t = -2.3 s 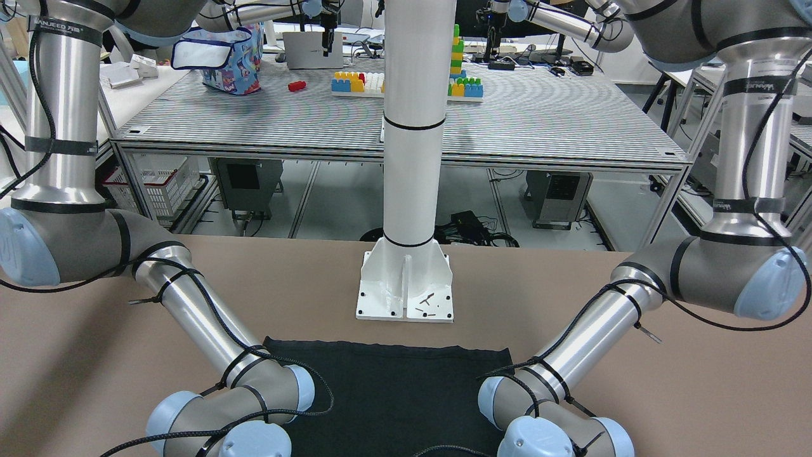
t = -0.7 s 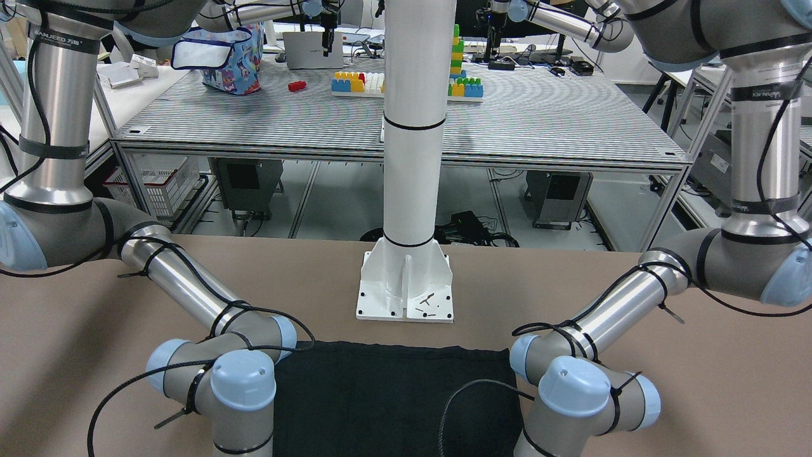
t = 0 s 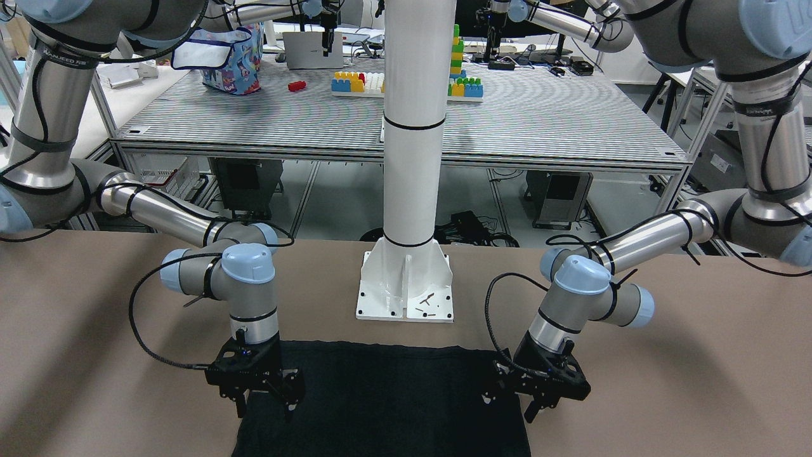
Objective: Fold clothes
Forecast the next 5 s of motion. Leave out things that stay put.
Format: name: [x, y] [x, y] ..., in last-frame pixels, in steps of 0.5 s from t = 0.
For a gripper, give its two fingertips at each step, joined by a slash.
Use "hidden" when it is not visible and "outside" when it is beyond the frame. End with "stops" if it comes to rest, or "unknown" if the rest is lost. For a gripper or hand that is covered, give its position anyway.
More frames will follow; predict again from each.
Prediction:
left gripper: [241, 416]/[289, 419] [242, 384]/[287, 387] [244, 355]/[285, 358] [244, 355]/[285, 358] [244, 355]/[285, 358] [244, 355]/[286, 358] [247, 349]/[282, 353] [248, 345]/[275, 347] [255, 345]/[272, 343] [260, 343]/[273, 341] [266, 340]/[274, 339]
right gripper: [487, 405]/[529, 421] [491, 376]/[526, 386] [494, 349]/[522, 354] [498, 350]/[517, 355] [502, 350]/[513, 355] [506, 353]/[510, 354] [504, 353]/[508, 354] stops

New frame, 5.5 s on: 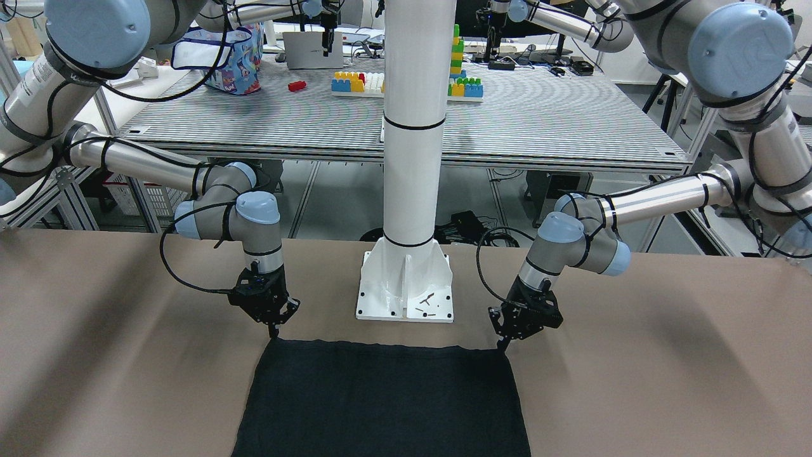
black T-shirt: [383, 401] [382, 401] [380, 401] [383, 393] [393, 372] [399, 360] [396, 372] [392, 384] [393, 396] [394, 407] [394, 418]
left gripper: [272, 338]/[275, 338] [266, 343]/[270, 343] [261, 348]/[265, 348] [265, 329]/[269, 329] [283, 270]/[287, 270] [291, 235]/[295, 234] [269, 266]/[273, 266] [247, 297]/[251, 297] outside outside outside
right gripper: [500, 349]/[504, 350] [501, 353]/[505, 354] [503, 356]/[507, 357] [504, 335]/[508, 336] [506, 276]/[510, 278] [512, 243]/[516, 246] [530, 287]/[534, 289] [549, 330]/[552, 333] outside outside outside

